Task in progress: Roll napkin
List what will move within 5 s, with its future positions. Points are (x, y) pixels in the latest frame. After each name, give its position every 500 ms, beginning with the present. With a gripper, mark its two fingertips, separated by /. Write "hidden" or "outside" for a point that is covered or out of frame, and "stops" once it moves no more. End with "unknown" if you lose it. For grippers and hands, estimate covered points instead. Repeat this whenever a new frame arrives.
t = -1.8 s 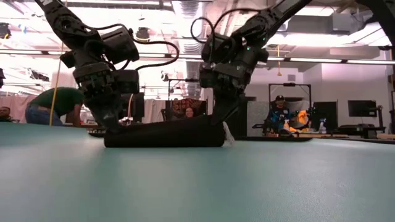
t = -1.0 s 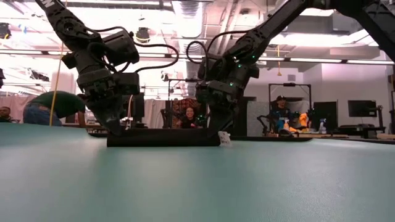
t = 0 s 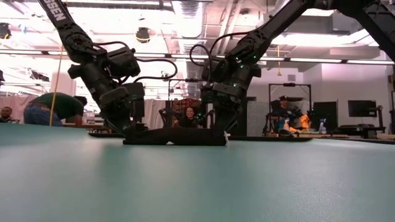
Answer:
black cloth napkin: (175, 137) (168, 136) (162, 136) (161, 138) (161, 138) (162, 138) (164, 137) (169, 135) (171, 134) (168, 136) (167, 138)
robot's left gripper: (124, 147)/(124, 147) (119, 146)/(119, 146) (121, 133)/(121, 133) (123, 129)/(123, 129) (123, 130)/(123, 130) (123, 131)/(123, 131) (124, 131)/(124, 131) (120, 126)/(120, 126) (112, 134)/(112, 134) (108, 134)/(108, 134) (108, 145)/(108, 145)
robot's right gripper: (212, 137)/(213, 138) (208, 122)/(209, 126) (205, 122)/(205, 125) (205, 100)/(202, 106) (205, 123)/(198, 124) (207, 135)/(198, 130) (211, 150)/(204, 144) (221, 145)/(220, 144) (222, 123)/(221, 124) (225, 143)/(224, 145) (221, 147)/(221, 148)

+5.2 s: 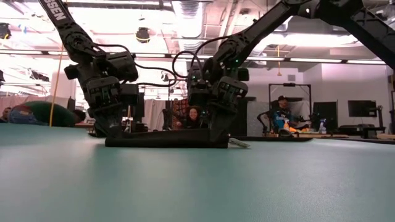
robot's left gripper: (109, 148)/(109, 148) (109, 140)/(109, 139) (129, 83)/(129, 83) (127, 103)/(127, 103) (132, 119)/(132, 119) (139, 119)/(139, 119) (133, 130)/(133, 130) (125, 140)/(125, 140) (119, 144)/(119, 144) (114, 149)/(114, 149) (113, 150)/(113, 150)
robot's right gripper: (220, 147)/(219, 148) (218, 148)/(217, 149) (217, 148)/(216, 149) (217, 148)/(216, 149) (216, 148)/(216, 149) (216, 148)/(215, 149) (216, 148)/(215, 149) (217, 147)/(216, 150) (211, 133)/(209, 138) (205, 125)/(204, 130) (204, 114)/(203, 117)

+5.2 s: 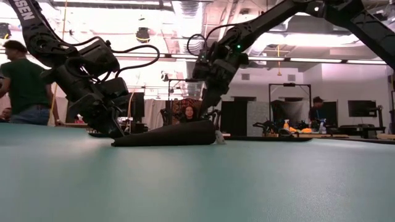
black cloth napkin: (169, 135) (169, 135) (165, 137) (164, 138) (162, 139) (161, 138) (161, 138) (161, 139) (161, 139) (164, 137) (166, 137)
robot's left gripper: (113, 150)/(113, 150) (113, 150)/(113, 150) (113, 150)/(113, 150) (114, 148)/(114, 148) (115, 139)/(115, 139) (138, 103)/(138, 103) (143, 106)/(143, 106) (148, 133)/(148, 133) (139, 148)/(139, 148) stops
robot's right gripper: (202, 107)/(200, 110) (192, 110)/(192, 110) (191, 128)/(191, 128) (189, 137)/(189, 137) (195, 152)/(195, 152) (193, 152)/(193, 152) (191, 151)/(192, 151) (190, 150)/(190, 150) (188, 144)/(191, 144) (193, 79)/(196, 81) (221, 70)/(222, 73)

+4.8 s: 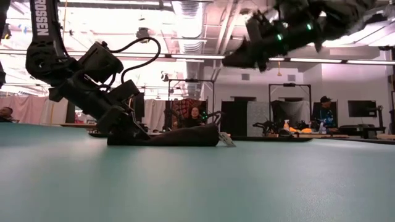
robot's left gripper: (140, 152)/(140, 152) (143, 149)/(143, 149) (151, 143)/(151, 143) (152, 142)/(152, 142) (152, 142)/(152, 142) (153, 141)/(153, 141) (160, 130)/(160, 130) (155, 139)/(155, 139) (154, 140)/(154, 140) (154, 140)/(154, 140) (165, 122)/(165, 122)
robot's right gripper: (218, 59)/(220, 62) (206, 61)/(206, 65) (186, 85)/(187, 89) (182, 102)/(183, 106) (186, 119)/(188, 121) (193, 133)/(195, 134) (197, 139)/(200, 140) (199, 141)/(201, 142) (186, 106)/(188, 107) (191, 128)/(193, 128) (196, 137)/(199, 137)

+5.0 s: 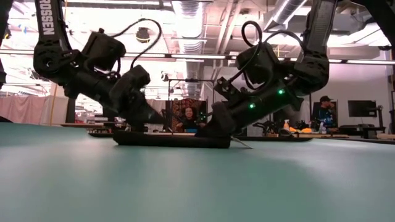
black cloth napkin: (172, 140) (172, 140) (172, 140) (176, 141) (179, 139) stops
robot's left gripper: (165, 122)/(165, 122) (165, 123)/(165, 123) (163, 130)/(163, 130) (160, 155)/(160, 155) (160, 153)/(160, 153) (162, 151)/(162, 151) (162, 132)/(162, 132) (168, 114)/(168, 114) (168, 126)/(168, 126) (162, 149)/(162, 149) (161, 150)/(161, 150)
robot's right gripper: (196, 137)/(199, 137) (196, 138)/(199, 138) (196, 138)/(199, 138) (197, 138)/(199, 138) (190, 90)/(192, 91) (188, 136)/(191, 136) (190, 143)/(193, 144) (190, 144)/(194, 145) (189, 142)/(193, 143) (190, 145)/(193, 146) (191, 147)/(194, 148)

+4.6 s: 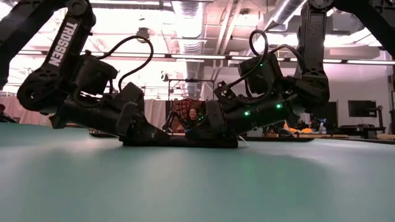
robot's left gripper: (162, 150)/(162, 150) (160, 150)/(160, 150) (157, 152)/(157, 152) (149, 148)/(149, 148) (147, 150)/(147, 150) (147, 148)/(147, 148) (141, 80)/(141, 80) (135, 57)/(135, 57) (131, 63)/(131, 63) (117, 42)/(117, 42) (105, 74)/(105, 74)
robot's right gripper: (190, 145)/(193, 146) (191, 148)/(195, 149) (193, 153)/(196, 154) (192, 151)/(195, 152) (190, 149)/(193, 150) (189, 146)/(192, 148) (188, 97)/(190, 100) (221, 60)/(221, 63) (273, 58)/(273, 62) (272, 66)/(272, 69) (272, 69)/(272, 72)

